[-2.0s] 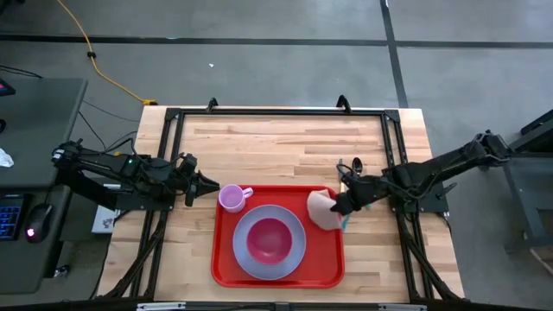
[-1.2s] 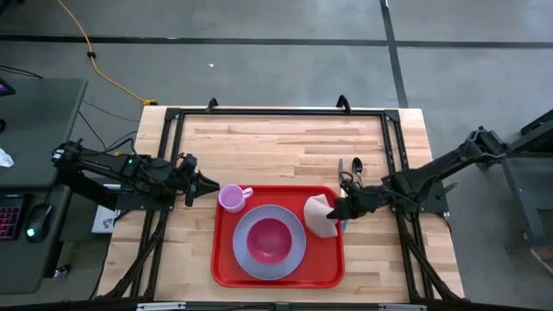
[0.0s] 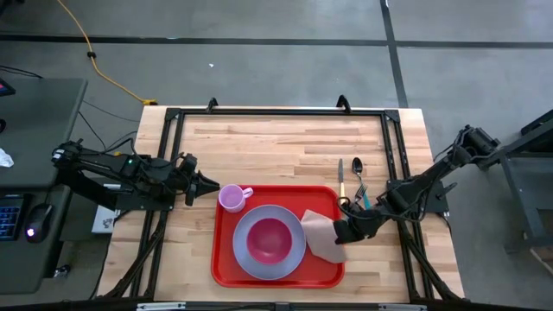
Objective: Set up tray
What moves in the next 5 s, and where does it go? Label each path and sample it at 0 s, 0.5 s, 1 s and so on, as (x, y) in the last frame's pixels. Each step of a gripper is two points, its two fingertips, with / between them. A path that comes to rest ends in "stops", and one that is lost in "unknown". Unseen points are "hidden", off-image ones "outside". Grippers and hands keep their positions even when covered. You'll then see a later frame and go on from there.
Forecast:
robot's right gripper: (336, 244)/(336, 244) (331, 252)/(331, 252) (327, 247)/(327, 247) (335, 245)/(335, 245) (328, 235)/(328, 235) (337, 247)/(337, 247) (337, 246)/(337, 246) (334, 243)/(334, 243) (333, 244)/(335, 244) (334, 249)/(338, 250) (336, 256)/(339, 256)

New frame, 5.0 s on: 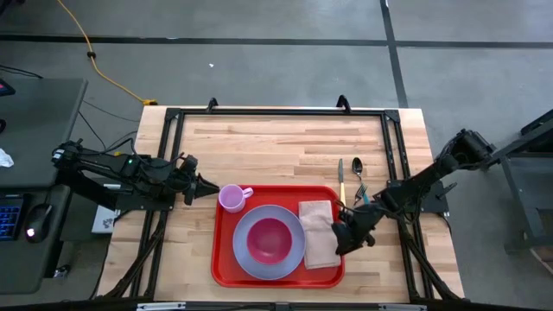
robot's right gripper: (336, 256)/(339, 256) (333, 250)/(334, 251) (324, 245)/(324, 245) (327, 249)/(327, 249) (325, 250)/(325, 250) (319, 254)/(319, 254) (321, 254)/(321, 254) (319, 252)/(319, 252) (318, 250)/(318, 250) (319, 249)/(319, 249) (334, 219)/(334, 219)

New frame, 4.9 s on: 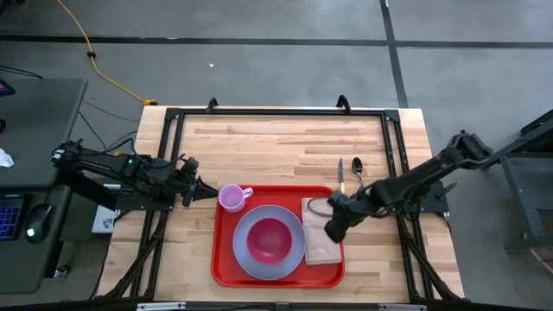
robot's right gripper: (331, 228)/(331, 228) (346, 197)/(346, 197) (345, 186)/(345, 186) (344, 187)/(344, 187) (356, 197)/(356, 197) (356, 199)/(356, 199) (359, 207)/(364, 205) (351, 199)/(361, 199) (349, 204)/(359, 204) (349, 206)/(358, 206) (352, 209)/(361, 209)

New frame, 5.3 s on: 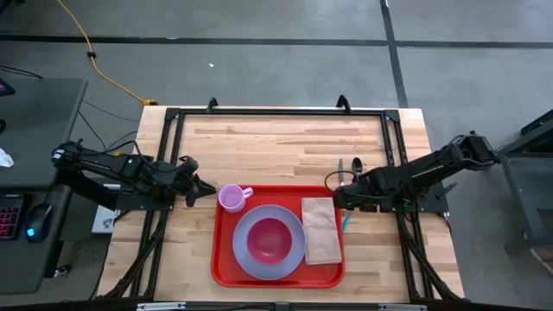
teal-handled fork: (353, 208) (353, 208) (353, 208) (354, 208) (355, 208) (356, 208) (353, 206) (349, 203) (336, 214) (327, 223) (324, 226)
robot's right gripper: (350, 209)/(359, 210) (350, 206)/(359, 207) (350, 205)/(358, 206) (352, 206)/(358, 208) (355, 205)/(357, 206) (355, 206)/(355, 206) (349, 202)/(349, 202) (350, 199)/(350, 199) (337, 204)/(337, 204) (319, 224)/(319, 224) (324, 226)/(324, 226)

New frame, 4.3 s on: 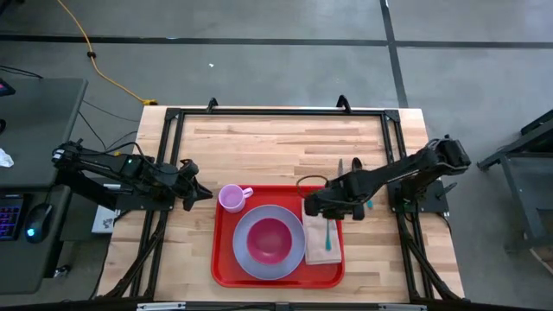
robot's right gripper: (327, 217)/(327, 217) (321, 228)/(321, 228) (320, 227)/(320, 227) (320, 228)/(320, 228) (318, 225)/(319, 225) (317, 228)/(320, 228) (317, 231)/(319, 231) (324, 225)/(325, 225) (345, 209)/(347, 209) (342, 191)/(343, 191) (341, 183)/(342, 183)

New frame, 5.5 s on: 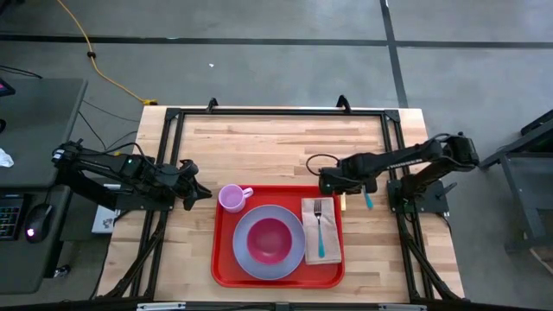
teal-handled spoon: (362, 183) (362, 183) (362, 183) (362, 183) (361, 182) (360, 182) (358, 179) (347, 174) (334, 189) (322, 207) (313, 221)
robot's right gripper: (340, 190)/(345, 190) (337, 186)/(345, 186) (353, 183)/(362, 181) (357, 186)/(366, 184) (359, 185)/(364, 184) (362, 184)/(362, 184) (359, 180)/(359, 180) (349, 176)/(349, 176) (335, 188)/(335, 188) (325, 206)/(325, 206) (309, 225)/(309, 225)

